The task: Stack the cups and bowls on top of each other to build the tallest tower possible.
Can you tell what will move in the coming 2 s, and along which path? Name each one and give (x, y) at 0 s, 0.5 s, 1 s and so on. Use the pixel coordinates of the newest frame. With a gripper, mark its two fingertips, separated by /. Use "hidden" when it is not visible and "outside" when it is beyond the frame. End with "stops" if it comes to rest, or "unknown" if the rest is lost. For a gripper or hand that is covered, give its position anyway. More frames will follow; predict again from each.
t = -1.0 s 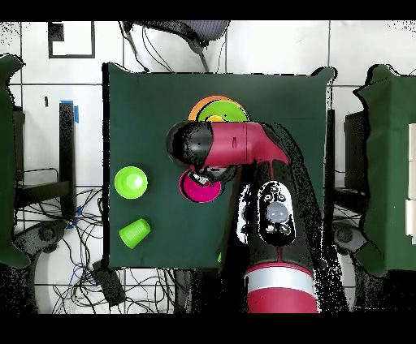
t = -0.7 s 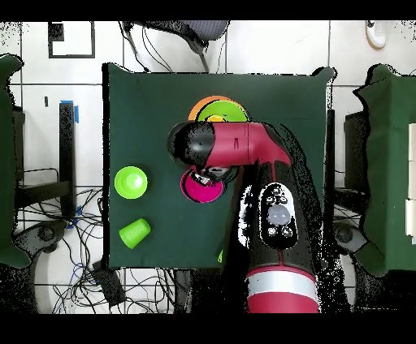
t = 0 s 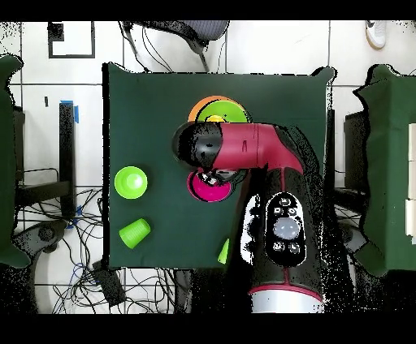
pink bowl: (209, 182) (207, 179) (205, 172) (205, 169) (205, 168)
gripper: (224, 174)/(224, 174) (222, 170)/(222, 170) (220, 163)/(220, 163) (221, 159)/(221, 159) (221, 159)/(221, 159)

